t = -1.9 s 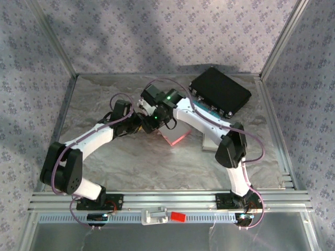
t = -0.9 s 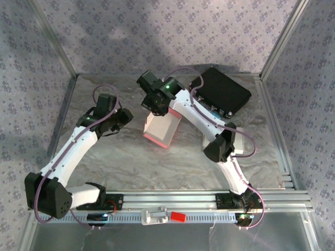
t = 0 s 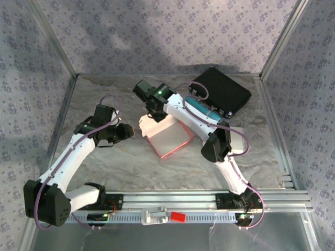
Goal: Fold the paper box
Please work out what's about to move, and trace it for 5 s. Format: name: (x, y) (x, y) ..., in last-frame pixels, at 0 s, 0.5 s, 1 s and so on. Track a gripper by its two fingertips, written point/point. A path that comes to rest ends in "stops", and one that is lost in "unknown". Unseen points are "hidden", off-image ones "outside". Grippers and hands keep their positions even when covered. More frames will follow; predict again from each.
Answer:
pink paper box: (165, 130) (165, 128) (164, 126) (164, 125) (164, 125) (162, 124) (158, 120) (153, 115) (153, 113) (154, 111) (156, 111)
robot's left gripper: (127, 136)/(132, 134) (133, 134)/(140, 133) (131, 129)/(138, 128) (133, 126)/(139, 125) (135, 125)/(140, 124) (138, 122)/(140, 122) (138, 118)/(138, 118) (134, 109)/(134, 109) (135, 105)/(135, 105) (137, 104)/(137, 104) (139, 110)/(139, 110)
robot's right gripper: (155, 110)/(159, 116) (177, 94)/(186, 94) (183, 110)/(188, 107) (176, 104)/(180, 101) (175, 104)/(177, 102) (175, 105)/(175, 105) (176, 104)/(176, 104) (170, 101)/(170, 101) (169, 96)/(169, 96) (171, 98)/(171, 98) (173, 105)/(173, 105)

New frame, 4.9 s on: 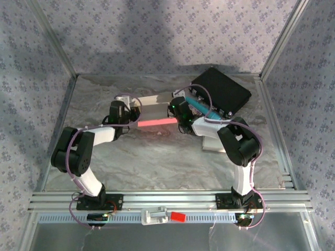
pink paper box: (155, 110) (159, 115) (164, 119) (168, 124) (172, 127) (173, 128) (174, 129) (173, 130) (172, 131) stops
robot's left gripper: (138, 109)/(138, 109) (142, 114)/(142, 114) (147, 117)/(147, 117) (150, 119)/(150, 119) (153, 121)/(153, 121) (154, 122)/(154, 122) (149, 123)/(153, 124) (142, 134)/(147, 134) (145, 132)/(149, 129) (153, 136)/(156, 133) (155, 136)/(157, 134)
robot's right gripper: (173, 103)/(173, 103) (174, 108)/(177, 107) (177, 115)/(186, 117) (189, 112)/(196, 119) (178, 106)/(180, 116) (179, 107)/(180, 115) (179, 118)/(179, 118) (180, 127)/(181, 128) (181, 131)/(181, 132) stops

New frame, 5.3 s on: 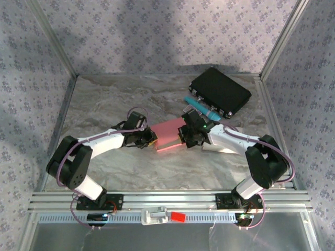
pink paper box: (170, 134) (169, 135) (169, 135) (168, 136) (168, 136) (167, 136) (167, 135) (166, 138) (164, 138) (160, 136) (163, 129)
robot's left gripper: (154, 141)/(156, 139) (150, 143)/(152, 142) (149, 143)/(152, 142) (148, 143)/(150, 141) (142, 138)/(146, 135) (147, 138)/(150, 136) (148, 137)/(149, 136) (146, 138)/(147, 138) (144, 139)/(144, 139) (142, 139)/(143, 139) (147, 125)/(151, 126)
robot's right gripper: (180, 138)/(180, 138) (186, 126)/(194, 134) (187, 128)/(195, 130) (183, 134)/(191, 134) (183, 134)/(187, 134) (182, 134)/(186, 134) (183, 134)/(185, 134) (182, 134)/(189, 135) (178, 134)/(185, 136) (167, 131)/(173, 135) (169, 122)/(172, 127)

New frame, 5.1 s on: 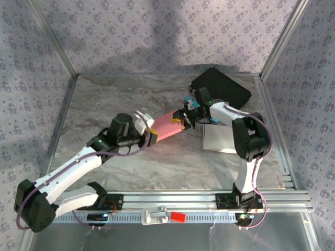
pink paper box: (164, 127) (166, 128) (168, 130) (168, 133) (167, 135) (167, 136) (166, 140) (163, 144) stops
robot's left gripper: (154, 131)/(158, 135) (155, 141)/(159, 148) (155, 135)/(160, 143) (152, 132)/(158, 143) (154, 135)/(159, 146) (157, 139)/(159, 146) (158, 142)/(160, 148) (154, 144)/(157, 150) (154, 144)/(157, 150) (154, 143)/(156, 149) (152, 143)/(154, 149)
robot's right gripper: (171, 121)/(174, 126) (175, 126)/(178, 131) (178, 125)/(181, 130) (179, 127)/(181, 131) (175, 130)/(178, 135) (174, 129)/(178, 138) (185, 123)/(191, 134) (190, 133)/(197, 139) (180, 136)/(187, 140) (186, 121)/(194, 123) (186, 131)/(189, 128)

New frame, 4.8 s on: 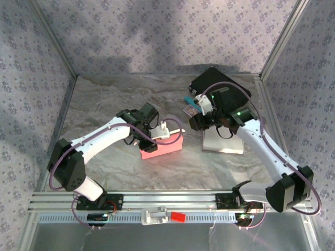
robot's left gripper: (153, 142)/(155, 149) (152, 143)/(153, 149) (152, 144)/(153, 150) (151, 144)/(153, 150) (151, 144)/(153, 150) (151, 144)/(153, 150) (151, 144)/(153, 150) (152, 143)/(153, 148) (151, 143)/(153, 148) (151, 142)/(153, 148) (150, 135)/(154, 144)
robot's right gripper: (189, 123)/(194, 120) (183, 131)/(186, 128) (181, 135)/(184, 131) (181, 134)/(183, 132) (181, 134)/(182, 133) (181, 134)/(183, 132) (182, 133)/(182, 133) (181, 132)/(181, 132) (180, 132)/(181, 132) (181, 134)/(181, 134) (181, 135)/(181, 135)

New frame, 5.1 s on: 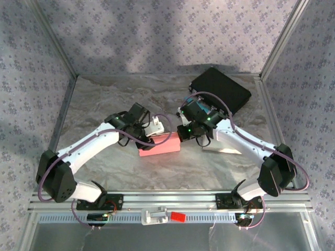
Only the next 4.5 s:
pink paper box: (159, 144) (160, 143) (157, 142) (156, 141) (156, 140) (156, 139) (157, 139) (158, 139) (157, 138) (155, 136)
robot's left gripper: (149, 136)/(153, 145) (143, 131)/(150, 140) (127, 137)/(134, 141) (127, 138)/(133, 141) (129, 138)/(134, 140) (131, 139)/(133, 140) (135, 140)/(135, 140) (136, 141)/(136, 141) (134, 140)/(140, 139) (135, 130)/(142, 136)
robot's right gripper: (180, 135)/(181, 135) (181, 135)/(181, 135) (179, 133)/(180, 133) (178, 132)/(178, 132) (178, 131)/(178, 131) (178, 131)/(178, 131) (178, 130)/(178, 130) (177, 128)/(177, 128) stops

